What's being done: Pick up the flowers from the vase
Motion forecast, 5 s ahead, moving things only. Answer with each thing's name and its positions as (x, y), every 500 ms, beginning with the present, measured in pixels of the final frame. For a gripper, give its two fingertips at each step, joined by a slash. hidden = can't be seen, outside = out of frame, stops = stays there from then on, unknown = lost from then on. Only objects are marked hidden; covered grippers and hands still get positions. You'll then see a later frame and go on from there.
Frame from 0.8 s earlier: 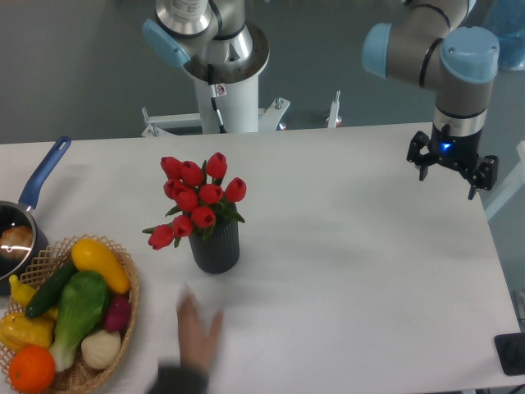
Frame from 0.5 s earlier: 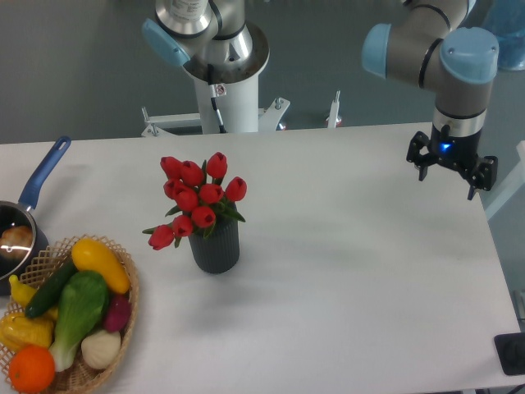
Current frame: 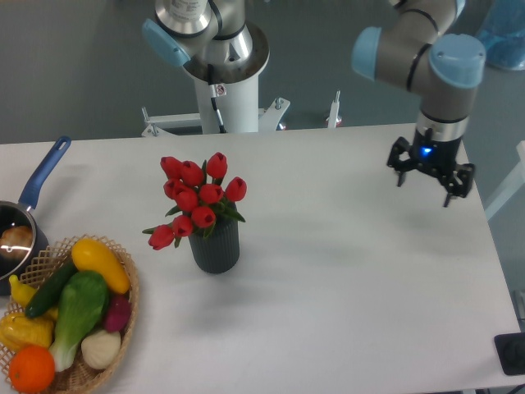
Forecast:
red tulip bouquet: (201, 205) (201, 205) (201, 205) (201, 205) (201, 205) (200, 206) (197, 208) (203, 193) (212, 162) (261, 122) (358, 119)
gripper: (450, 202)/(407, 184) (404, 188)/(363, 169) (359, 192)/(319, 172) (294, 202)/(254, 174) (253, 217)/(219, 185) (219, 228)/(189, 192) (198, 217)/(198, 216) (204, 203)/(204, 203) (206, 177)/(206, 177) (246, 148)/(246, 148) (342, 146)/(342, 146)

